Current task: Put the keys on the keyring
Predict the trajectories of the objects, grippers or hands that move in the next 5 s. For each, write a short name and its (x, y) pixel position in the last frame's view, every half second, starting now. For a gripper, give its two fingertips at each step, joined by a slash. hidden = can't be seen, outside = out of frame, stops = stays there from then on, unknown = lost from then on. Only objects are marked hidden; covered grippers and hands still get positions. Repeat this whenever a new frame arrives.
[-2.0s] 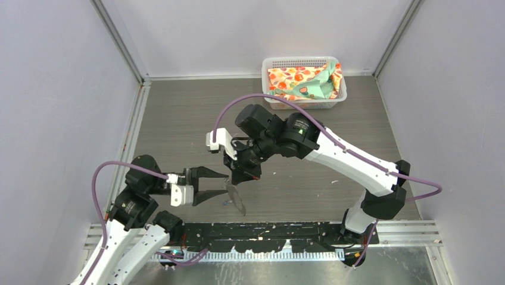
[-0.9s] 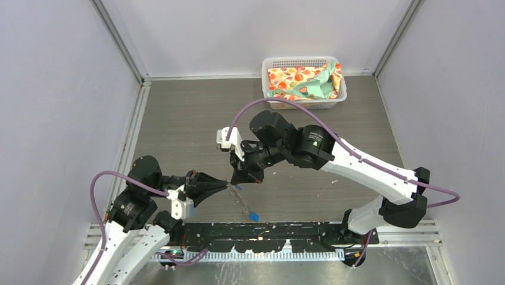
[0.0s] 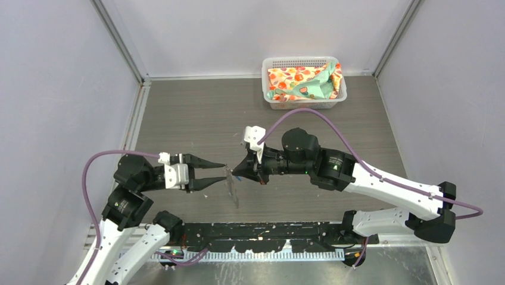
blue-tagged key one: (231, 194) (238, 197) (231, 196) (235, 204) (236, 207) (232, 200) (236, 202) (235, 202) (231, 199) (225, 196) (225, 201)
blue-tagged key two: (238, 178) (239, 176) (238, 178) (236, 176) (234, 170) (231, 168) (231, 169) (231, 169) (232, 168) stops

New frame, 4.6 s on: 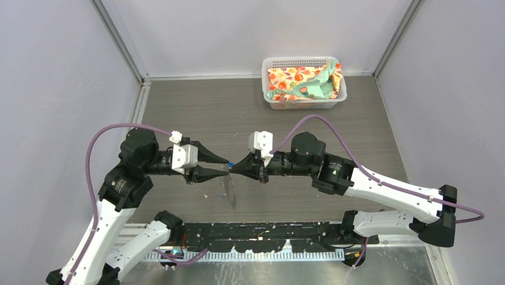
large flat metal keyring: (229, 189) (230, 189) (235, 187) (237, 186) (234, 185) (233, 185) (234, 188) (237, 188) (235, 196) (234, 200) (235, 201)
blue-tagged key one: (223, 195) (225, 202) (237, 205) (242, 196) (238, 192) (235, 198) (235, 202) (237, 202) (235, 211) (242, 208) (235, 220)
blue-tagged key two: (230, 165) (230, 164) (231, 161) (232, 161) (232, 163) (231, 165) (232, 166) (234, 169) (231, 174) (225, 178) (223, 175)
robot's left gripper: (230, 162)/(230, 172) (229, 165)/(229, 170) (229, 165)/(229, 166) (229, 165)/(229, 165) (230, 166)/(230, 166) (229, 166)/(229, 167) (229, 166)/(230, 167) (228, 165)/(228, 169) (227, 163)/(226, 179) (225, 183)/(224, 188) (222, 189)/(222, 191)
robot's right gripper: (230, 169)/(230, 169) (229, 167)/(229, 167) (229, 168)/(229, 167) (234, 168)/(236, 155) (235, 173)/(236, 165) (233, 169)/(233, 163) (231, 169)/(231, 169) (240, 167)/(240, 167) (233, 178)/(233, 178) (226, 184)/(226, 184) (230, 176)/(230, 176)

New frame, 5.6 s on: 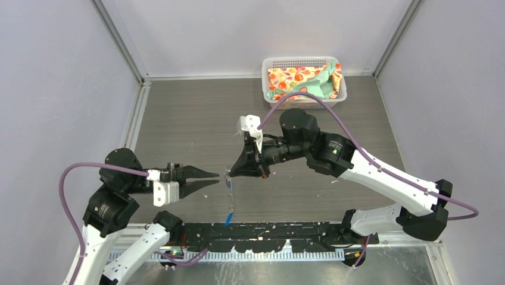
blue-tagged key one: (229, 219) (235, 217) (240, 214) (243, 208) (238, 207) (233, 205) (229, 203) (235, 204) (244, 206) (242, 211) (256, 198)
robot's left gripper: (220, 175)/(220, 179) (225, 168)/(225, 171) (224, 173)/(224, 173) (223, 168)/(223, 181) (226, 166)/(226, 172) (228, 170)/(228, 171) (227, 173)/(227, 174) (228, 174)/(228, 174) (229, 174)/(229, 174) (229, 172)/(229, 175) (226, 168)/(225, 181)
robot's right gripper: (230, 172)/(230, 172) (228, 171)/(228, 171) (227, 171)/(227, 171) (226, 166)/(226, 166) (229, 170)/(229, 170) (228, 173)/(228, 173) (228, 170)/(228, 160) (232, 179)/(232, 170) (231, 178)/(230, 172) (230, 175)/(230, 175) (232, 169)/(232, 169)

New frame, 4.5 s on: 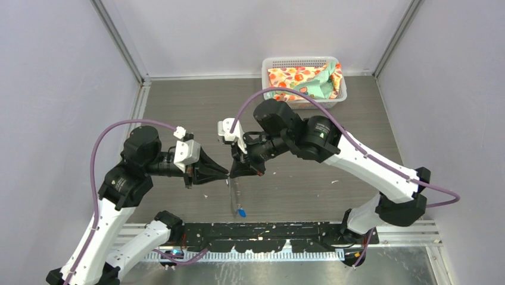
large flat metal keyring: (234, 197) (236, 189) (227, 190) (219, 192) (219, 189) (228, 190) (222, 186) (220, 184) (231, 183) (234, 175) (223, 169)
blue-tagged key one: (241, 213) (257, 197) (237, 201) (217, 205) (211, 201) (237, 202) (225, 195) hidden (260, 205) (246, 189) (241, 189)
blue-tagged key two: (227, 181) (228, 174) (225, 174) (222, 175) (217, 171) (222, 170) (225, 172) (224, 176) (225, 173) (229, 165) (222, 183)
robot's left gripper: (229, 172)/(229, 175) (225, 168)/(225, 181) (221, 167)/(222, 174) (222, 173)/(222, 174) (222, 178)/(222, 179) (219, 172)/(220, 180) (227, 166)/(230, 179) (224, 172)/(225, 178) (223, 168)/(225, 185) (215, 151)/(225, 177) (170, 141)/(195, 149)
robot's right gripper: (231, 175)/(231, 175) (232, 168)/(232, 168) (228, 172)/(228, 172) (225, 171)/(225, 171) (220, 166)/(220, 166) (226, 169)/(226, 169) (229, 170)/(229, 170) (229, 170)/(229, 170) (228, 173)/(228, 173) (236, 154)/(236, 154) (220, 148)/(220, 148)

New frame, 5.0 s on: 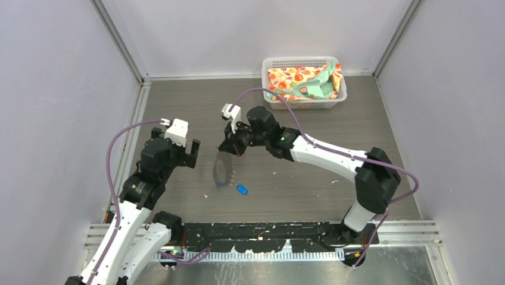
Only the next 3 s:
large flat metal keyring: (223, 169) (234, 166) (245, 162) stops
blue-tagged key one: (241, 189) (235, 168) (229, 147) stops
blue-tagged key two: (222, 183) (238, 178) (254, 172) (259, 172) stops
robot's left gripper: (169, 141)/(195, 148) (168, 139)/(193, 141) (166, 139)/(188, 139) (174, 141)/(195, 141) (180, 147)/(200, 149) (179, 134)/(199, 135) (177, 137)/(198, 138)
robot's right gripper: (220, 148)/(220, 148) (250, 151)/(250, 151) (266, 166)/(273, 160) (307, 135)/(331, 135) (337, 134)/(358, 141) stops

